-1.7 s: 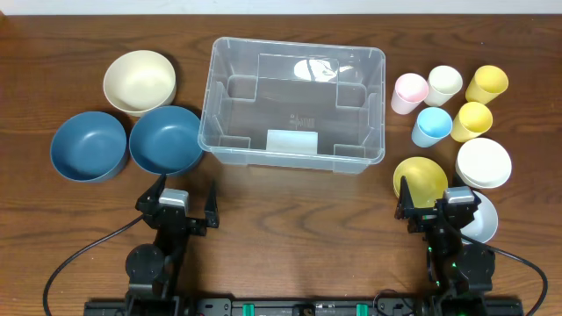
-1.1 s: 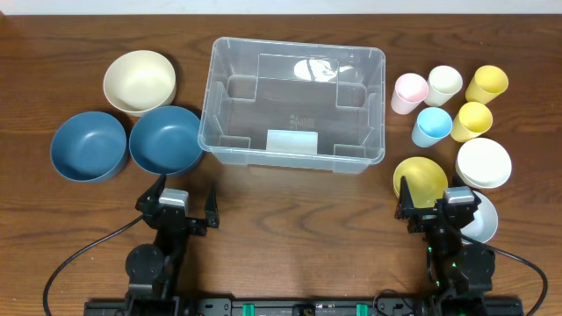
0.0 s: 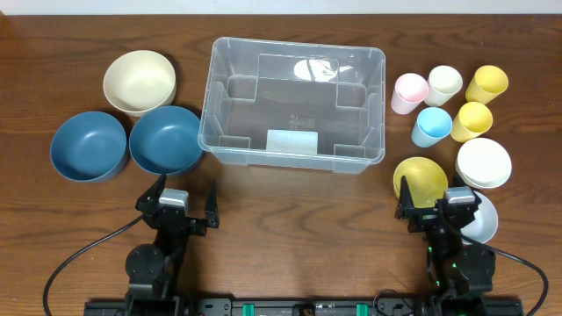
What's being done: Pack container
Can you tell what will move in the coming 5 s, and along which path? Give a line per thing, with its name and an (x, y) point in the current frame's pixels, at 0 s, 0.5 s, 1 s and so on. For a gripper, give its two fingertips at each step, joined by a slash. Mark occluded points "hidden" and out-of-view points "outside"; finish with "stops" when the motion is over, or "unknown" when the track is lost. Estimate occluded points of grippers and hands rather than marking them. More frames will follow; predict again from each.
small yellow bowl: (420, 183) (420, 183) (420, 183) (420, 183) (420, 183) (420, 183) (420, 183) (420, 183) (416, 175) (412, 169) (414, 177)
robot's right gripper: (404, 178)/(452, 173) (406, 175)/(455, 171) (405, 176)/(453, 172) (446, 174)/(501, 181) (441, 168)/(495, 178) (415, 180)/(462, 196) (428, 181)/(465, 204) (434, 164)/(464, 179) (431, 174)/(441, 178) (432, 181)/(432, 181) (448, 190)/(448, 190)

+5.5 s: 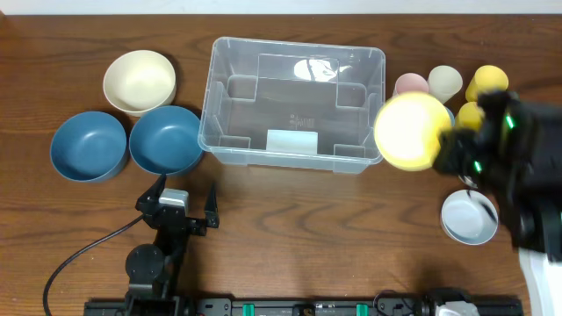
small yellow bowl: (413, 131) (344, 74) (320, 92) (322, 91) (332, 92) (342, 97) stops
robot's right gripper: (439, 130)/(439, 130) (369, 71)/(369, 71) (341, 90)/(341, 90) (344, 85)/(344, 85) (347, 89)/(367, 84) (324, 85)/(351, 76) (342, 99)/(386, 92) (501, 122)/(546, 149) (518, 158)/(545, 186) (493, 174)/(512, 194) (487, 188)/(492, 193)

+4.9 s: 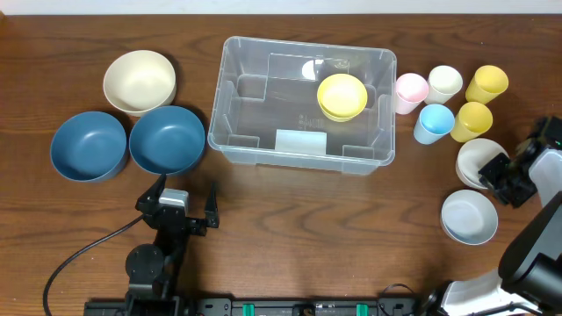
small white bowl: (483, 163) (470, 168) (452, 149) (388, 97) (347, 81) (339, 91) (343, 95) stops
robot's right gripper: (487, 185)/(495, 193) (486, 189)/(486, 189) (485, 162)/(485, 162) (414, 95)/(414, 95) (366, 74)/(366, 74) (356, 92)/(364, 93) (347, 95)/(372, 96) (394, 119)/(434, 125) (518, 168)/outside (487, 211)/(511, 243) (460, 220)/(478, 249)

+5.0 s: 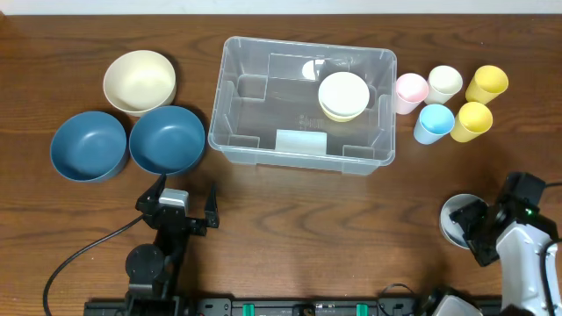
small grey bowl: (467, 221) (453, 211) (424, 213) (408, 136) (393, 54) (343, 84) (350, 90) stops
robot's right gripper: (460, 220)/(478, 249) (465, 233)/(465, 233) (440, 233)/(440, 233) (451, 166)/(451, 166) (411, 58)/(411, 58) (364, 93)/(364, 93) (351, 90)/(374, 98) (354, 79)/(387, 84) (445, 108)/(484, 127) (456, 128)/(481, 148) (444, 131)/(462, 145)

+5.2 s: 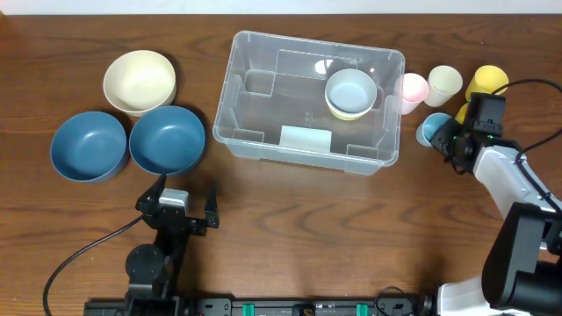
light blue cup: (436, 130) (437, 137) (439, 145) (397, 119) (350, 102) (337, 126) (332, 133) stops
robot's right gripper: (442, 138)/(450, 145) (445, 157)/(445, 157) (457, 153)/(458, 154) (395, 112)/(395, 112) (361, 112)/(361, 112) (348, 130)/(348, 130) (346, 132)/(346, 132) (340, 139)/(349, 138) (335, 136)/(357, 134) (408, 95)/(446, 106) (480, 110)/(512, 130)

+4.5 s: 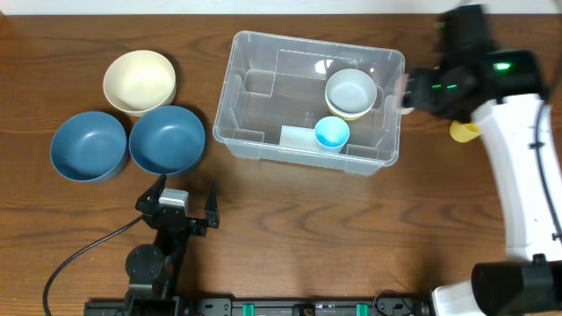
yellow cup: (472, 121) (472, 121) (472, 121) (469, 120) (465, 128) (462, 107) (378, 94) (338, 115) (331, 124) (329, 129) (329, 130)
robot's right gripper: (408, 95)/(446, 106) (480, 110)/(512, 130) (476, 117)/(501, 134) (479, 123)/(488, 129) (478, 136)/(478, 136) (479, 127)/(479, 127) (389, 86)/(389, 86) (346, 119)/(346, 119) (350, 130)/(350, 130) (333, 127)/(360, 127) (391, 81)/(420, 88)

